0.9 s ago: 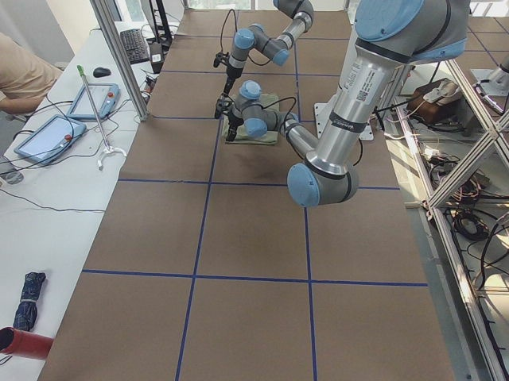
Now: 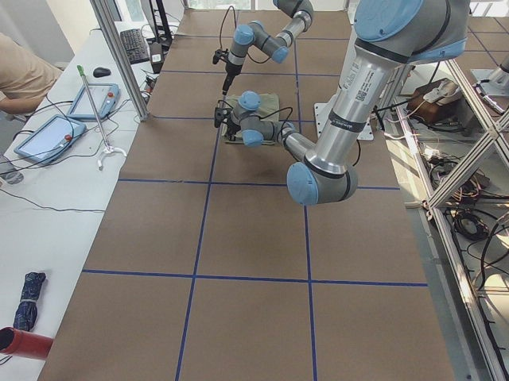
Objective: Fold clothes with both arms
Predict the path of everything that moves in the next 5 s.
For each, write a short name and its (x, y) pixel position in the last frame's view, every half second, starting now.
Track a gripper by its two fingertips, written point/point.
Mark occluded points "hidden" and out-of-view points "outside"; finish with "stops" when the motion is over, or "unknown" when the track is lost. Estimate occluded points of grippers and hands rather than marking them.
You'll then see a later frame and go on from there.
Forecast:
robot's left gripper: (227, 136)/(227, 136) (221, 137)/(221, 137) (219, 140)/(219, 139) (205, 148)/(212, 136) (188, 160)/(202, 148) (188, 209)/(204, 190) (212, 249)/(223, 223) (230, 259)/(240, 233) (238, 266)/(246, 239) stops
robot's right gripper: (224, 95)/(229, 85) (224, 94)/(229, 85) (223, 93)/(228, 83) (218, 74)/(220, 63) (224, 28)/(221, 18) (251, 10)/(249, 3) (262, 9)/(261, 2) stops

